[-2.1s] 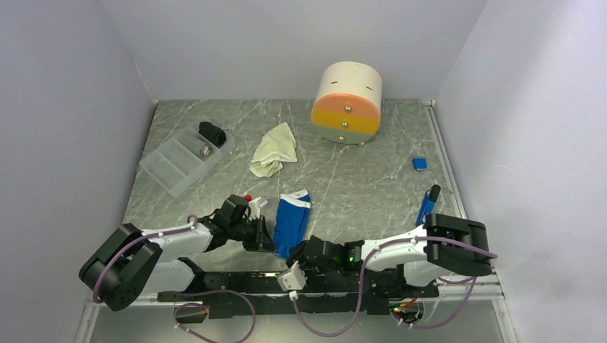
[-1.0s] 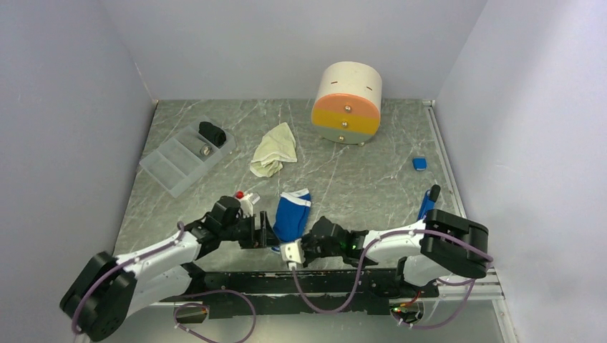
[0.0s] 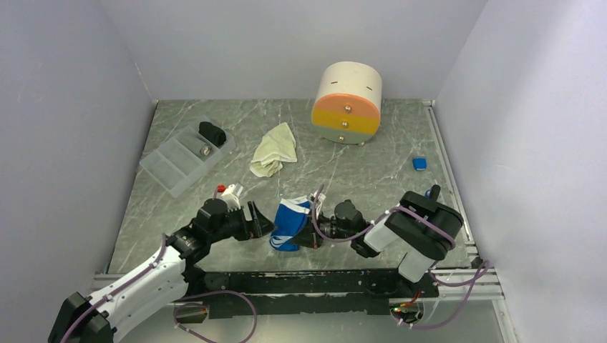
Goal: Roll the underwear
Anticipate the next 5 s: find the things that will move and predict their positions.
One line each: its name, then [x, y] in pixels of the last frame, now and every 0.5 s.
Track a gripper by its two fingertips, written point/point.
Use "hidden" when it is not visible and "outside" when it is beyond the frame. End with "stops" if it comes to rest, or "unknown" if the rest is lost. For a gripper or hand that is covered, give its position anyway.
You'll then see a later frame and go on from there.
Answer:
robot's left gripper: [261, 229]/[276, 226] [265, 235]/[272, 235] [279, 245]/[279, 245] [281, 238]/[281, 238] [281, 235]/[281, 235] [283, 234]/[283, 234] [283, 234]/[283, 234] [283, 233]/[283, 233] [271, 221]/[282, 220] [259, 236]/[273, 228] [263, 233]/[273, 222]
robot's right gripper: [289, 241]/[290, 240] [292, 239]/[293, 239] [293, 237]/[293, 237] [293, 236]/[294, 236] [295, 223]/[302, 218] [295, 251]/[294, 236] [294, 248]/[291, 234] [290, 244]/[290, 238] [289, 238]/[289, 237] stops

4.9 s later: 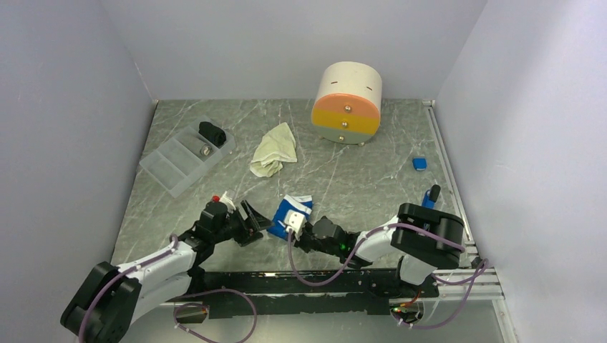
robot's left gripper: [262, 234]/[273, 223] [270, 229]/[278, 220] [277, 227]/[279, 226] [278, 227]/[280, 226] [278, 227]/[280, 226] [273, 229]/[279, 223] [268, 223]/[277, 217] [274, 226]/[283, 222] [277, 226]/[289, 220] [282, 222]/[290, 219] [284, 221]/[292, 219]
robot's right gripper: [285, 235]/[285, 234] [285, 235]/[285, 234] [285, 241]/[288, 232] [283, 242]/[285, 228] [283, 235]/[283, 231] [284, 236]/[284, 234] [288, 232]/[288, 231] [291, 227]/[292, 226] [292, 226]/[292, 225] [292, 226]/[296, 224] [301, 219]/[308, 210]

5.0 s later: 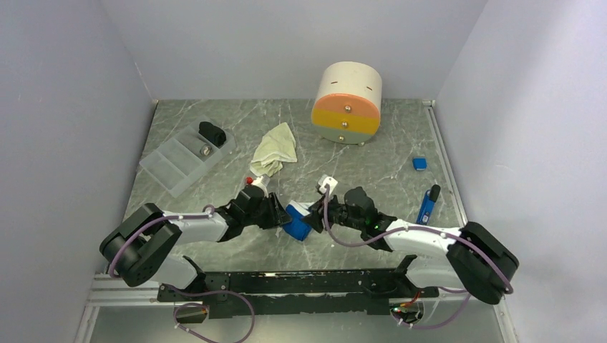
robot's left gripper: [284, 221]/[292, 219] [285, 221]/[292, 220] [285, 221]/[292, 219] [274, 224]/[288, 217] [275, 225]/[289, 218] [282, 225]/[284, 224] [281, 226]/[284, 225] [281, 226]/[284, 225] [281, 226]/[284, 225] [272, 226]/[286, 219] [275, 226]/[287, 220]
robot's right gripper: [301, 219]/[308, 209] [291, 239]/[294, 225] [291, 232]/[293, 225] [291, 230]/[291, 229] [288, 231]/[289, 230] [284, 237]/[287, 233] [283, 228]/[298, 207] [285, 241]/[296, 221] [284, 239]/[289, 230] [286, 234]/[288, 232] [290, 229]/[291, 229]

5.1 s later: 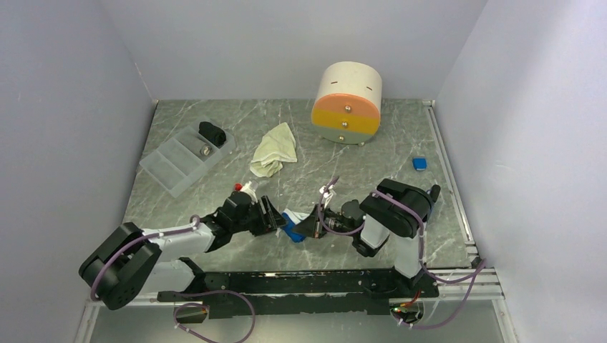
robot's left gripper: [277, 227]/[288, 222] [284, 225]/[292, 222] [285, 225]/[293, 221] [284, 225]/[294, 221] [283, 223]/[297, 217] [289, 220]/[298, 216] [290, 220]/[299, 216] [289, 219]/[301, 213] [293, 217]/[301, 213] [293, 217]/[301, 213] [293, 217]/[307, 210]
robot's right gripper: [290, 230]/[292, 229] [290, 228]/[295, 227] [288, 226]/[297, 217] [292, 230]/[293, 228] [298, 223]/[299, 222] [300, 222]/[307, 217] [292, 224]/[300, 217] [301, 218]/[303, 216] [303, 217]/[311, 212] [301, 222]/[310, 215] [304, 220]/[308, 218]

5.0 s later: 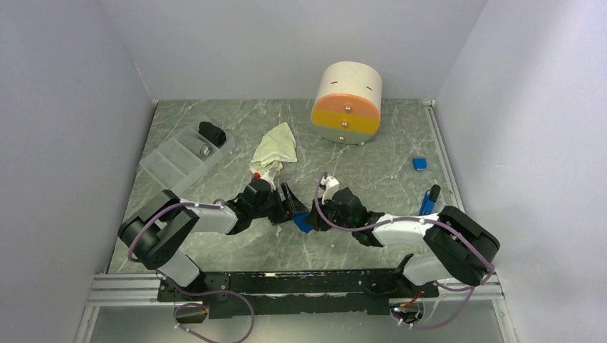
blue underwear with white trim: [303, 218] [304, 218] [308, 217] [307, 215] [291, 207] [242, 165] [194, 145] [187, 154] [187, 158] stops
robot's left gripper: [294, 217]/[307, 210] [300, 215]/[313, 207] [303, 214]/[317, 211] [310, 213]/[312, 212] [292, 207]/[296, 207] [240, 160]/[244, 159] [186, 141]/[190, 139] [180, 149]/[183, 146] [182, 155]/[185, 152] [180, 164]/[190, 155] [172, 158]/[187, 145]
robot's right gripper: [304, 220]/[309, 218] [305, 220]/[309, 219] [307, 221]/[313, 219] [309, 219]/[321, 215] [325, 200]/[342, 198] [325, 196]/[343, 193] [313, 197]/[330, 192] [311, 203]/[327, 197] stops

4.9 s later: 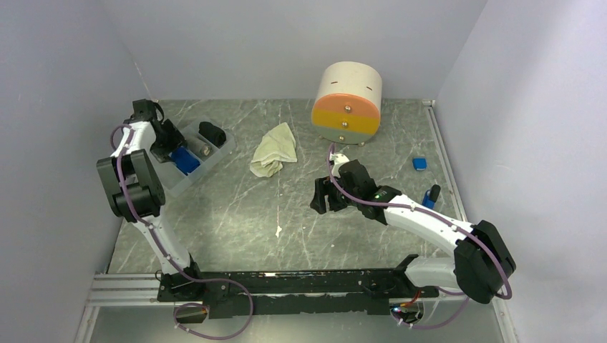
pale yellow underwear: [274, 151] [274, 151] [273, 151] [274, 153] [275, 155] [290, 182] [305, 221] [305, 205] stops
robot's left gripper: [174, 160]/[187, 148] [172, 136]/[189, 121] [230, 185]/[247, 178] [231, 192]/[248, 187] [231, 199]/[249, 194] [231, 198]/[248, 193] [237, 196]/[252, 191] [246, 207]/[259, 203] [255, 211]/[269, 207] [265, 193]/[274, 191] [268, 195]/[275, 195]
robot's right gripper: [312, 205]/[328, 199] [301, 193]/[317, 189] [282, 162]/[297, 160] [284, 161]/[296, 160] [290, 159]/[290, 159] [294, 163]/[294, 162] [301, 175]/[301, 175] [316, 160]/[316, 160] [318, 160]/[329, 160] [318, 168]/[330, 167] [310, 161]/[323, 160]

